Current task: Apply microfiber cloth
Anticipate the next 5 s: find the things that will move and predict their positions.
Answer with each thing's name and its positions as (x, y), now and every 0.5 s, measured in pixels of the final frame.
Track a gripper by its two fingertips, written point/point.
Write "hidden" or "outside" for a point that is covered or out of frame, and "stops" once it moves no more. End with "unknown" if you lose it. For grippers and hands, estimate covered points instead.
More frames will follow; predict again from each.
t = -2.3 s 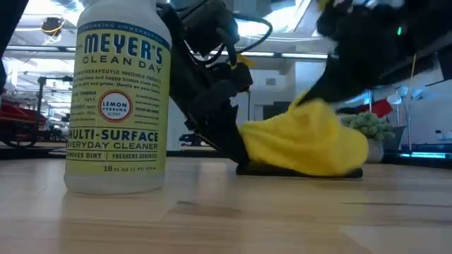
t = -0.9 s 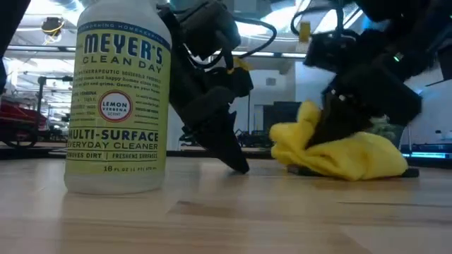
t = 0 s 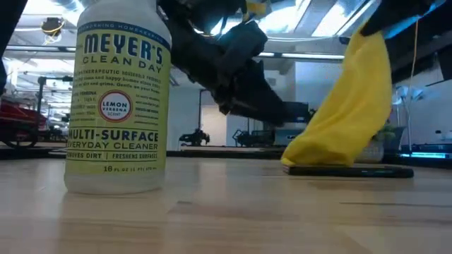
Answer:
yellow microfiber cloth: (350, 111) (350, 128) (344, 143) (370, 149) (379, 149) (349, 140) (353, 130) (364, 139) (381, 146) (389, 143) (386, 138)
black smartphone: (348, 171) (350, 171) (353, 171) (386, 173) (393, 174) (354, 175) (352, 175) (358, 175) stops
left gripper: (285, 123)/(288, 119) (293, 140)/(296, 137) (296, 160)/(299, 157) (295, 170)/(299, 167) (290, 170)/(293, 166) (286, 161)/(290, 157) (292, 158)/(295, 154) (294, 167)/(298, 163) stops
right gripper: (361, 34)/(364, 30) (337, 85)/(339, 81) (307, 140)/(309, 135) (333, 163)/(335, 158) (343, 163)/(345, 159) (306, 136)/(308, 132) (314, 107)/(317, 103) (326, 128)/(329, 124) (362, 148)/(364, 144) (352, 133)/(354, 129) (310, 120)/(312, 115)

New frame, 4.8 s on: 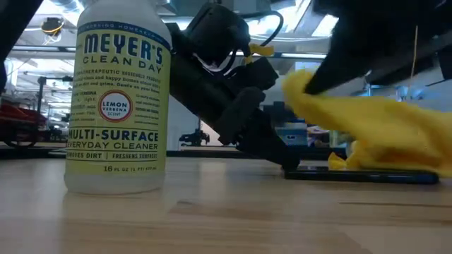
yellow microfiber cloth: (385, 130) (387, 150) (431, 152) (438, 124) (431, 159) stops
black smartphone: (361, 175) (361, 175) (362, 175) (343, 174) (338, 173) (333, 174) stops
left gripper: (295, 168)/(299, 163) (295, 168)/(299, 163) (296, 168)/(300, 163) (282, 164)/(285, 159) (275, 141)/(278, 137) (277, 159)/(281, 154) (275, 159)/(281, 153) (260, 86)/(265, 81) (191, 46)/(195, 42) (151, 49)/(155, 45) (134, 61)/(138, 57)
right gripper: (306, 92)/(308, 88) (316, 160)/(319, 156) (394, 163)/(397, 159) outside outside outside (361, 165)/(355, 160) (349, 110)/(345, 107) (354, 53)/(352, 50) (356, 46)/(355, 43) (356, 56)/(354, 52)

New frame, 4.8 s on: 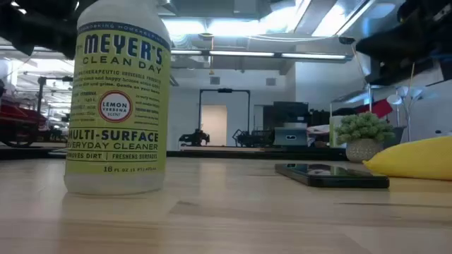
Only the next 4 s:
left gripper: (134, 56)/(138, 52) (134, 68)/(138, 64) (134, 74)/(138, 69) (133, 70)/(136, 66) stops
right gripper: (357, 50)/(355, 46) (353, 66)/(351, 62) (353, 75)/(351, 71) (356, 73)/(355, 70) stops

